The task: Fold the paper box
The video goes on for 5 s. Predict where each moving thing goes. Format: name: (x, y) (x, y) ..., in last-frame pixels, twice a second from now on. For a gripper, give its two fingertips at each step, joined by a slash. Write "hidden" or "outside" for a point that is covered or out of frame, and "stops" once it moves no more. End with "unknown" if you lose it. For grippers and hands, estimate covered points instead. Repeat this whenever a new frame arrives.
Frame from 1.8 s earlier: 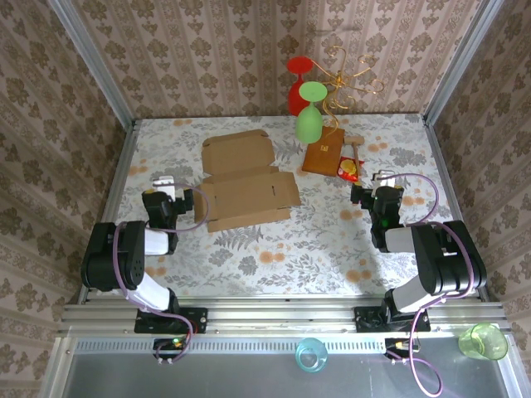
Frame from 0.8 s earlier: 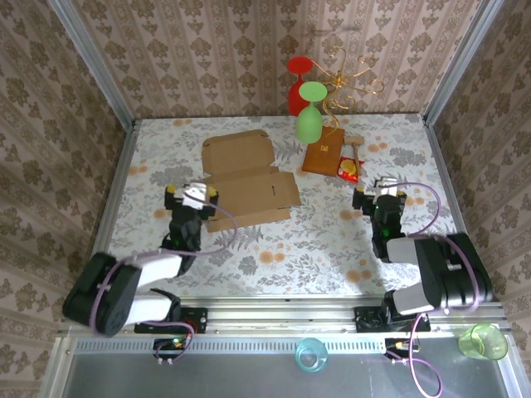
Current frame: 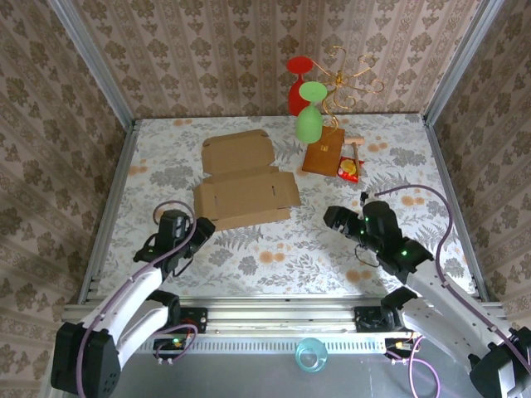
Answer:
brown cardboard box: (244, 182) (246, 180) (246, 180) (247, 179) (249, 175) (250, 174) (248, 173) (246, 174) (244, 172) (253, 175) (263, 179)
robot's left gripper: (198, 239)/(210, 226) (209, 225)/(214, 215) (197, 219)/(201, 208) (205, 218)/(207, 206) (209, 208)/(209, 208) (211, 191)/(211, 191) (210, 197)/(210, 197) (210, 199)/(210, 198) (206, 204)/(208, 195) (166, 192)/(170, 177) (213, 194)/(217, 187)
robot's right gripper: (328, 211)/(345, 219) (320, 212)/(334, 221) (316, 211)/(330, 220) (315, 211)/(328, 221) (311, 211)/(324, 221) (281, 218)/(292, 229) (256, 211)/(260, 223) (256, 202)/(257, 210) (256, 197)/(256, 198) (269, 165)/(269, 165) (267, 164)/(267, 164)

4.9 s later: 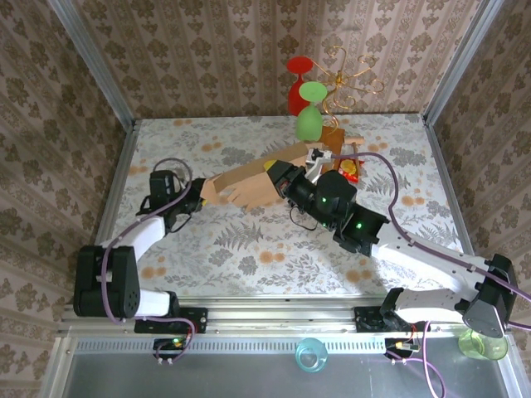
brown cardboard box: (261, 178) (270, 182) (272, 194) (273, 197) (275, 199) (275, 198) (273, 200) (275, 200) (276, 201) stops
robot's left gripper: (209, 193)/(213, 185) (237, 201)/(239, 197) (194, 199)/(198, 193) (219, 189)/(227, 181) (221, 181)/(230, 174) (233, 180)/(243, 173) (236, 184)/(249, 175) (231, 176)/(243, 167) (241, 180)/(254, 172) (246, 174)/(253, 169) (242, 184)/(251, 176)
robot's right gripper: (267, 165)/(267, 165) (268, 153)/(268, 153) (269, 162)/(269, 162) (270, 164)/(270, 164) (273, 166)/(273, 166) (273, 167)/(273, 167) (273, 169)/(273, 169) (278, 169)/(278, 169) stops

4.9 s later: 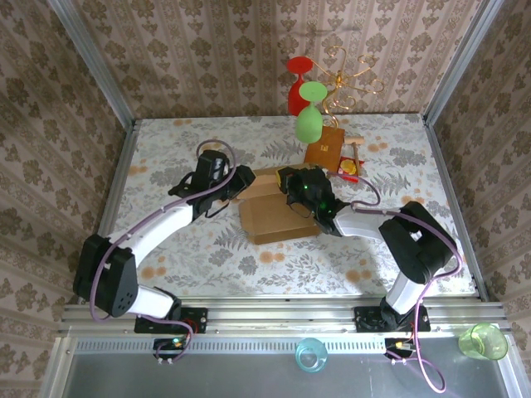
brown cardboard box: (278, 203) (278, 204) (278, 203) (278, 202) (281, 203) (284, 204) (287, 205) (288, 207) (291, 213) stops
robot's left gripper: (244, 183)/(252, 176) (246, 179)/(250, 175) (247, 179)/(249, 177) (201, 179)/(206, 172) (224, 202)/(226, 197) (242, 197)/(244, 192) (249, 198)/(251, 192) (249, 200)/(251, 194) (228, 209)/(230, 201) (227, 191)/(231, 187) (228, 197)/(234, 194)
robot's right gripper: (277, 171)/(277, 171) (277, 172)/(277, 172) (277, 172)/(277, 172) (283, 172)/(283, 172) (289, 172)/(289, 172) (295, 168)/(295, 168) (300, 164)/(300, 164) (299, 164)/(299, 164) (295, 167)/(295, 167) (294, 173)/(294, 173) (287, 172)/(287, 172)

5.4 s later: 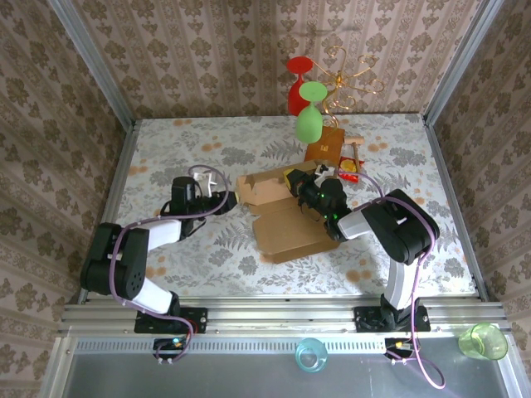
brown cardboard box: (290, 211) (291, 211) (292, 207) (293, 207) (293, 207) (293, 207) (292, 206) (291, 206) (289, 207) (285, 208) (278, 209)
robot's left gripper: (230, 196)/(237, 196) (237, 193)/(244, 197) (248, 195)/(256, 201) (252, 196)/(260, 202) (253, 195)/(263, 201) (254, 194)/(263, 198) (253, 191)/(261, 194) (253, 189)/(258, 190) (252, 188)/(253, 188) (246, 188)/(247, 188) (236, 192)/(237, 192)
robot's right gripper: (285, 172)/(285, 172) (285, 173)/(285, 173) (285, 170)/(285, 170) (285, 171)/(285, 171) (284, 171)/(284, 171) (284, 171)/(284, 171) (283, 171)/(283, 171) (284, 171)/(284, 171) (283, 171)/(283, 171) (286, 175)/(286, 180) (314, 164)/(315, 177)

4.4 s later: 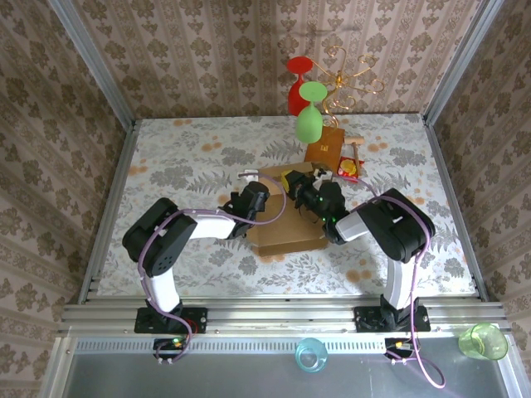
brown cardboard box: (286, 208) (279, 208) (275, 212) (274, 213) (274, 213) (271, 214) (268, 214) (260, 206) (261, 205) stops
robot's left gripper: (249, 189)/(250, 189) (238, 191)/(238, 191) (234, 195)/(235, 195) (235, 196)/(236, 196) (235, 195)/(236, 196) (234, 194)/(235, 195) (232, 193)/(233, 193) (220, 185)/(221, 185) stops
robot's right gripper: (284, 173)/(283, 175) (305, 168)/(305, 181) (313, 165)/(317, 176) (297, 163)/(303, 175) (291, 167)/(293, 172) (299, 172)/(305, 183) (304, 193)/(312, 203) (299, 191)/(310, 201) (291, 186)/(300, 193) (295, 179)/(303, 188) (298, 175)/(305, 184)

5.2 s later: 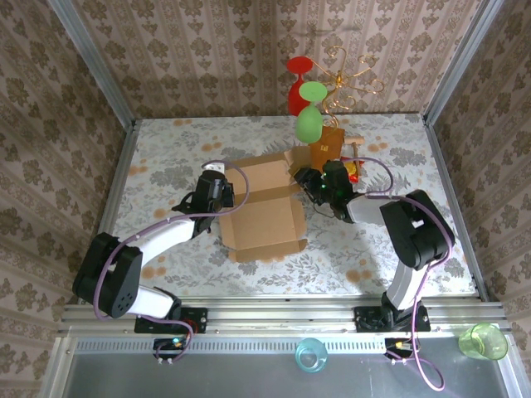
brown cardboard box: (264, 205) (263, 207) (264, 208) (263, 206) (260, 208) (259, 209) (258, 212) (257, 214) (258, 213) stops
robot's left gripper: (223, 185)/(224, 185) (224, 186)/(225, 186) (225, 185)/(226, 185) (226, 185)/(227, 185) (224, 184)/(225, 184) (230, 175)/(230, 176) (235, 179)/(236, 179) stops
robot's right gripper: (296, 175)/(302, 184) (290, 179)/(294, 186) (284, 183)/(288, 190) (282, 186)/(288, 192) (322, 169)/(328, 170) (322, 182)/(326, 182) (303, 186)/(307, 184) (295, 193)/(299, 190) (292, 192)/(297, 189) (291, 191)/(298, 187) (291, 188)/(300, 184)

